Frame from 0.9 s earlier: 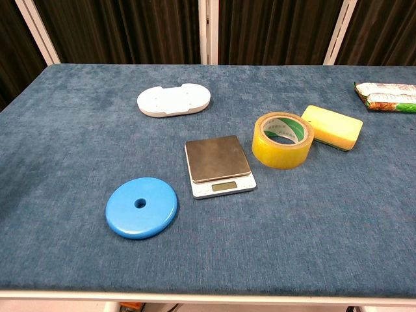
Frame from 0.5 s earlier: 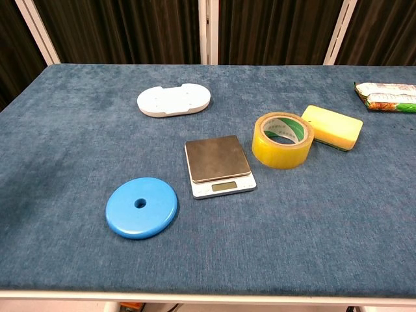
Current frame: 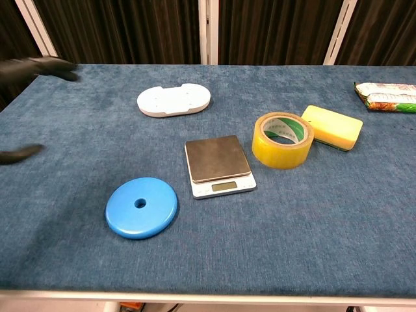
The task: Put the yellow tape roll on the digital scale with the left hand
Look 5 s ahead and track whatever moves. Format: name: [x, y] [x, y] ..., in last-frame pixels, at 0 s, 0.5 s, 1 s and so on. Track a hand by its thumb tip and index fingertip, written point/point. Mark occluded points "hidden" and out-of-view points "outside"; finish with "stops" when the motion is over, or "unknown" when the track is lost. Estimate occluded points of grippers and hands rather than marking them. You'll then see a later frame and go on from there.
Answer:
left robot hand: [43, 148]/[77, 66] [144, 224]/[192, 151] [155, 237]/[200, 169] [163, 245]/[206, 180] [167, 245]/[208, 181] [171, 245]/[210, 184] [175, 186]/[212, 115] [225, 170]/[255, 94] [261, 162]/[283, 91] [276, 163]/[291, 99] [284, 156]/[294, 100]

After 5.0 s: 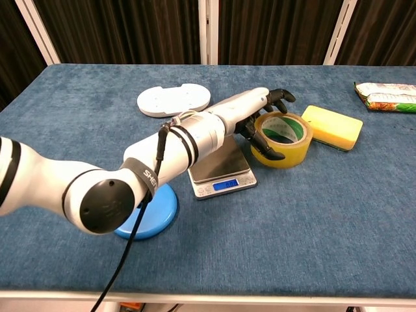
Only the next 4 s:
yellow tape roll: [281, 140] [282, 142] [262, 128] [238, 122] [238, 140] [222, 144] [214, 146] stops
left robot hand: [284, 157]/[294, 99] [285, 154]/[293, 107] [268, 131]/[277, 82] [247, 118]/[255, 68] [234, 146]/[243, 100] [214, 154]/[225, 108] [203, 158]/[218, 108] [173, 158]/[190, 74] [12, 145]/[13, 49]

